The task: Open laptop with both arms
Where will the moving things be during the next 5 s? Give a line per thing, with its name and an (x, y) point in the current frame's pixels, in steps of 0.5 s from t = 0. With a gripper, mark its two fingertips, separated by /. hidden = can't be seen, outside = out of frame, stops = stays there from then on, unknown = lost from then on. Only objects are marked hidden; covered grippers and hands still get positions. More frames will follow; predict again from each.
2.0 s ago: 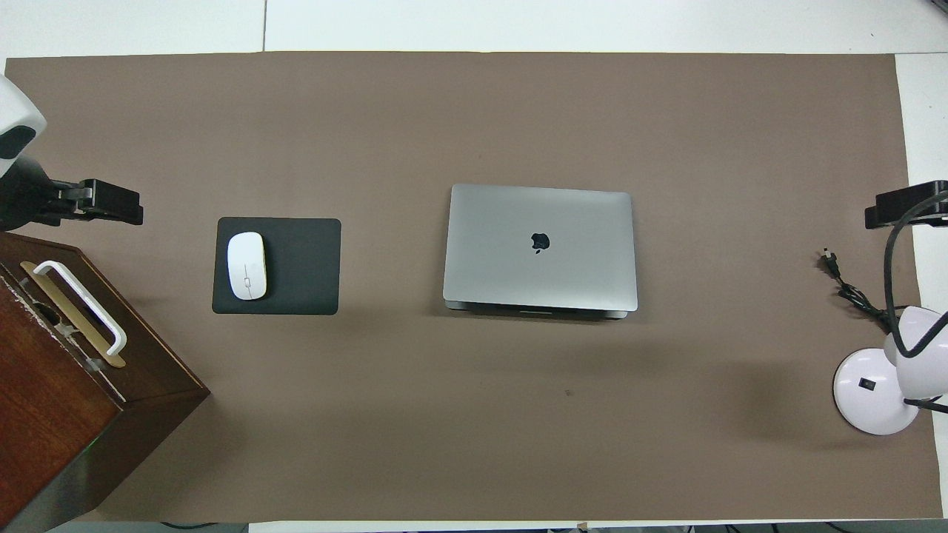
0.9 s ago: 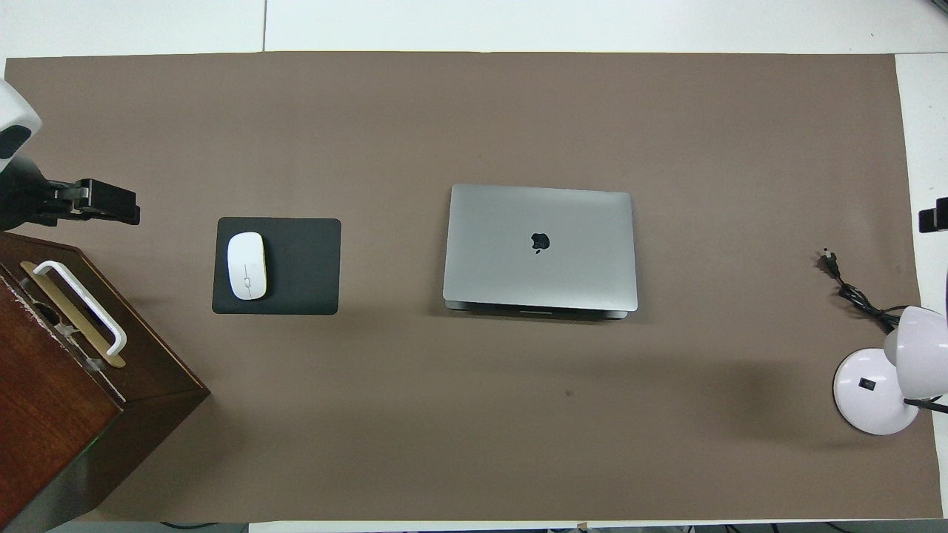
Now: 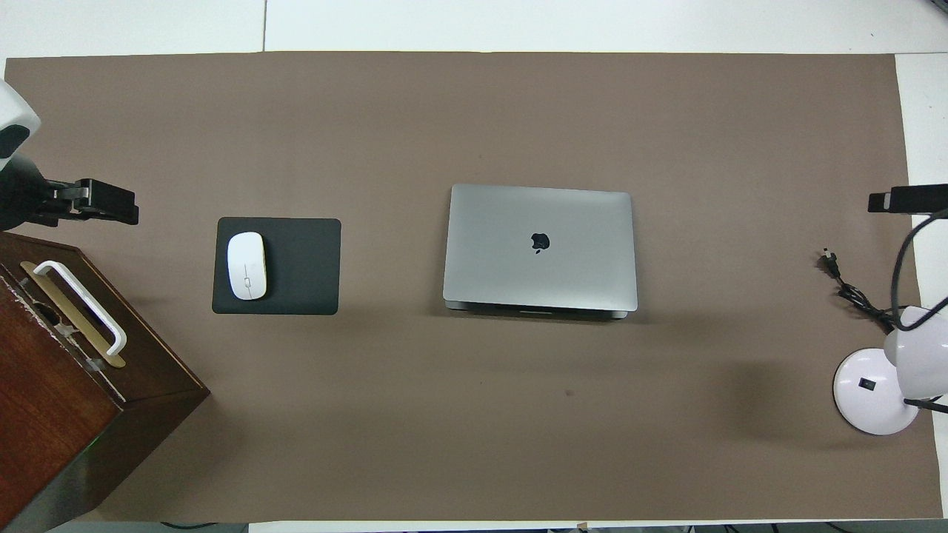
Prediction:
robot's left gripper: (130, 214)/(52, 217) (109, 216)/(89, 217) (156, 199)/(155, 199) (257, 227)/(256, 227) (305, 276)/(304, 276) (336, 288)/(336, 287) (387, 298)/(387, 298) (418, 318)/(418, 317) (425, 317)/(424, 317) (443, 304)/(442, 303) (450, 295)/(450, 295)
robot's right gripper: (936, 205)/(873, 200) (779, 235)/(735, 193) (666, 301)/(637, 248) (611, 333)/(582, 284) (573, 345)/(543, 300) (564, 335)/(537, 293) (564, 326)/(538, 284) (564, 309)/(539, 267) stops

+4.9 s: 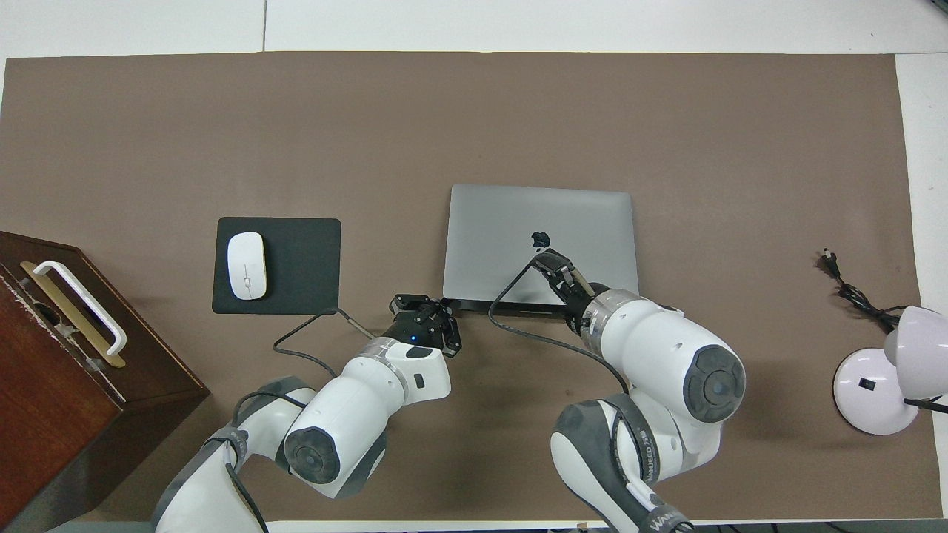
silver laptop: (541, 250) (541, 250) (542, 250) (543, 249) (544, 248) (544, 240) (545, 230) stops
robot's right gripper: (563, 305)/(538, 262) (562, 301)/(539, 258) (554, 273)/(532, 229) (540, 235)/(519, 188) (541, 211)/(522, 162) (553, 180)/(536, 129) (559, 158)/(545, 104) (565, 149)/(551, 94) (543, 138)/(529, 77) (595, 120)/(569, 57) (708, 153)/(654, 121)

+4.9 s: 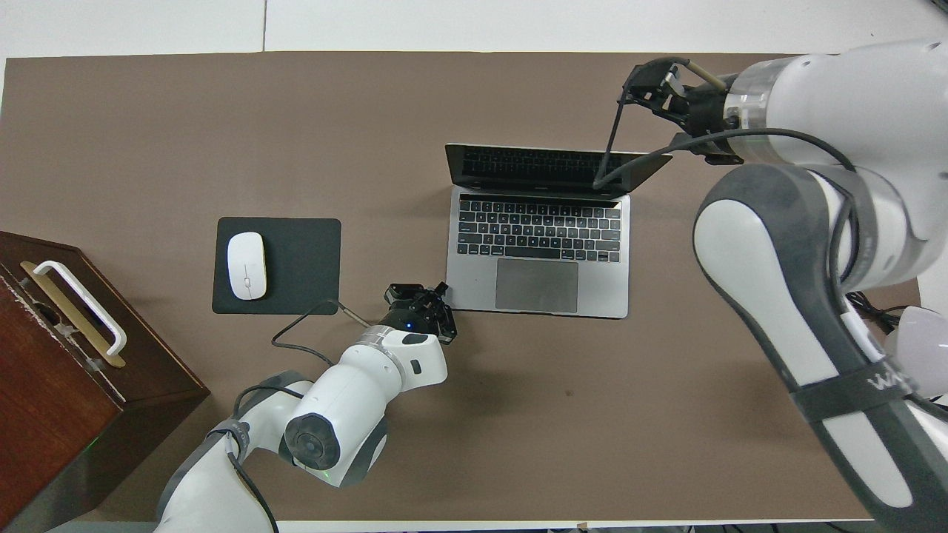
robot's left gripper: (443, 285)/(443, 284) (426, 269)/(425, 269) (391, 258)/(390, 258) (317, 251)/(316, 251) (205, 246)/(205, 246) (133, 262)/(132, 262) (81, 269)/(80, 268) (101, 269)/(47, 265) (106, 261)/(21, 263) stops
robot's right gripper: (673, 138)/(625, 97) (790, 221)/(721, 198) (828, 271)/(754, 249) (866, 288)/(794, 271) (870, 288)/(798, 271) (898, 275)/(823, 258) (909, 276)/(833, 259) (913, 276)/(837, 259) (919, 269)/(841, 265) stops

